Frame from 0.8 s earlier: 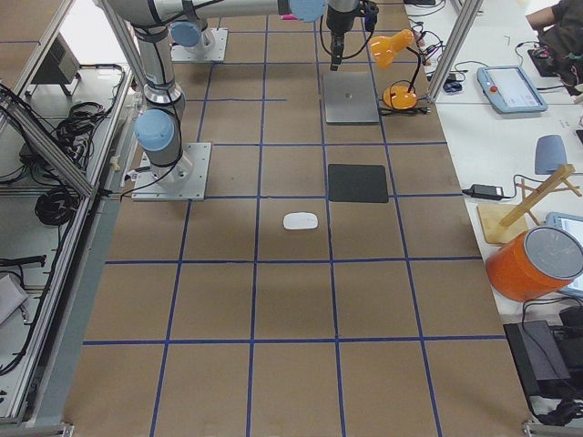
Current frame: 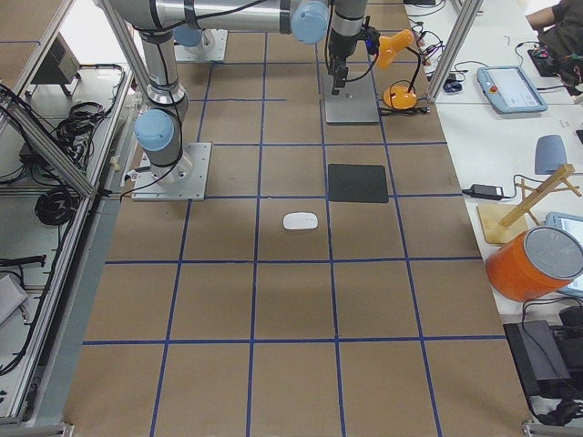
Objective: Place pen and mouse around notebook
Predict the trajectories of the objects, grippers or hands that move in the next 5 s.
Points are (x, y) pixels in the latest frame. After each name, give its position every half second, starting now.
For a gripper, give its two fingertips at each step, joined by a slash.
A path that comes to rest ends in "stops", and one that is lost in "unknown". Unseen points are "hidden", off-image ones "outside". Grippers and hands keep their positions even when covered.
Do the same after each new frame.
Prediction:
white computer mouse: (301, 221) (301, 221) (301, 221) (301, 221) (301, 221) (309, 215) (324, 204) (343, 190) (361, 178) stops
pink pen: hidden hidden (294, 16) (294, 16) (294, 16) (295, 16) (296, 22) (297, 49) (299, 75) (295, 85) (291, 95)
right gripper: (335, 96)/(335, 89) (321, 161)/(321, 153) (307, 222)/(307, 213) (303, 232)/(303, 221) (303, 232)/(303, 220) (311, 225)/(311, 213) (326, 213)/(326, 201) (346, 199)/(345, 187) (365, 185)/(363, 174) (364, 174)/(363, 164) (363, 163)/(362, 155)
left gripper: outside outside (301, 9)/(301, 4) (299, 19)/(299, 14) (299, 20)/(299, 15) (299, 20)/(299, 15) (299, 24)/(300, 20) (298, 48)/(301, 47) (296, 72)/(302, 73) (293, 79)/(300, 80) (290, 85)/(298, 86)

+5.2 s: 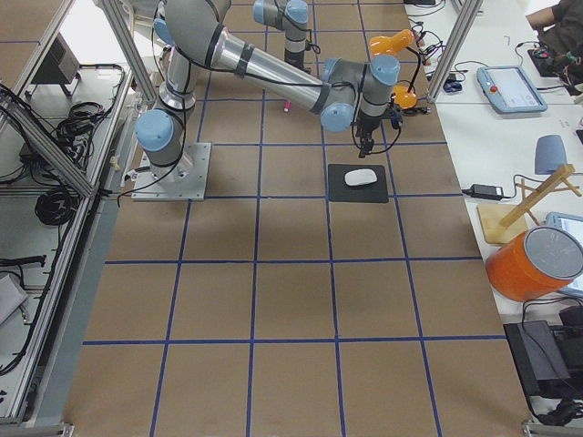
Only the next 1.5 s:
right gripper: (363, 158)/(362, 151) (346, 114)/(346, 108) (339, 97)/(339, 91) (334, 83)/(334, 77)

